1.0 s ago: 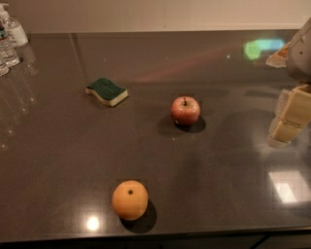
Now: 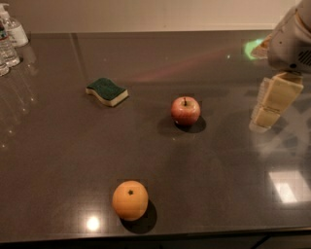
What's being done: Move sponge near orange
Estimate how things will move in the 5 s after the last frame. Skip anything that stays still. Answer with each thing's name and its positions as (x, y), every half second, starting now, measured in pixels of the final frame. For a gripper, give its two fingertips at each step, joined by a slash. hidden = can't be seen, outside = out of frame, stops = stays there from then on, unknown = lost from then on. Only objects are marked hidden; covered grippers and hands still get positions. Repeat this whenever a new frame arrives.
robot gripper: (256, 129)/(253, 53) (232, 117)/(231, 49) (206, 109)/(208, 49) (184, 104)/(190, 51) (163, 102)/(173, 53) (146, 107)/(159, 61) (132, 110)/(145, 67) (121, 110)/(135, 69) (111, 110)/(125, 71) (108, 109)/(121, 73) (109, 106)/(119, 78)

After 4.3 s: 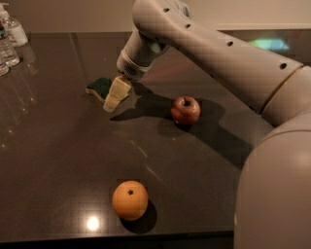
green and yellow sponge: (107, 91) (107, 91) (107, 90) (107, 90) (106, 95) (108, 105) (116, 121) (123, 136) (128, 150) (129, 158) (131, 164)
robot gripper: (107, 110)/(121, 72) (108, 107)/(120, 76) (110, 104)/(118, 81) (111, 102)/(117, 84) (114, 108)/(118, 88) (121, 118)/(121, 96) (131, 133)/(126, 108) (142, 149)/(132, 120) (148, 162)/(134, 132) (151, 170)/(134, 140) (153, 176)/(135, 145)

